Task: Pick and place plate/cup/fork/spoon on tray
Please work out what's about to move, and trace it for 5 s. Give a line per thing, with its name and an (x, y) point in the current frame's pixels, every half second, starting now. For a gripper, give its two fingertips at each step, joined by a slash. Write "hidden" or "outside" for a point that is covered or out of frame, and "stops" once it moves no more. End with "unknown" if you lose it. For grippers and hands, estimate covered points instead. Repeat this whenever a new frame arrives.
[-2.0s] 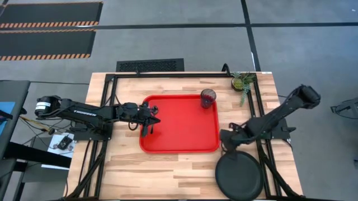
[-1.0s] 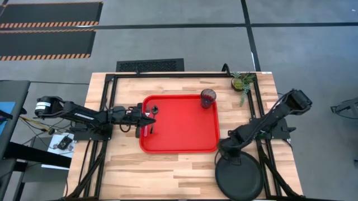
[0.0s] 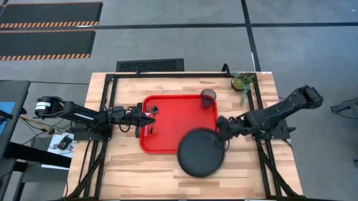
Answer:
dark round plate: (201, 152) (193, 134) (187, 123) (184, 121) (183, 123) stops
robot's left gripper: (156, 121)/(156, 121) (156, 120)/(156, 120) (156, 122)/(156, 122) (156, 125)/(156, 125) (156, 125)/(156, 125) (156, 125)/(156, 125) (156, 125)/(156, 125) (156, 125)/(156, 125) (155, 128)/(155, 128) stops
robot's right gripper: (216, 137)/(217, 137) (212, 122)/(213, 122) (204, 122)/(204, 122) (204, 120)/(204, 120) (203, 124)/(203, 124) (199, 126)/(199, 126) (198, 125)/(200, 125) (198, 123)/(201, 124) (202, 123)/(206, 122) (212, 142)/(213, 141) (217, 147)/(217, 146)

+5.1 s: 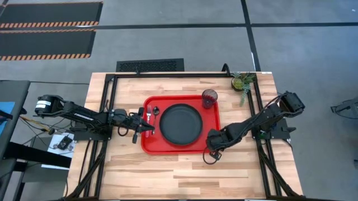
robot's left gripper: (155, 129)/(155, 129) (154, 130)/(154, 130) (152, 119)/(152, 119) (150, 112)/(150, 112) (148, 108)/(148, 108) (144, 102)/(144, 102) (139, 103)/(139, 103) (140, 113)/(140, 113) (140, 109)/(140, 109) stops
robot's right gripper: (217, 147)/(217, 147) (213, 146)/(213, 146) (197, 125)/(197, 125) (201, 112)/(201, 112) (213, 109)/(213, 109) (220, 105)/(220, 105) (225, 103)/(225, 103) stops

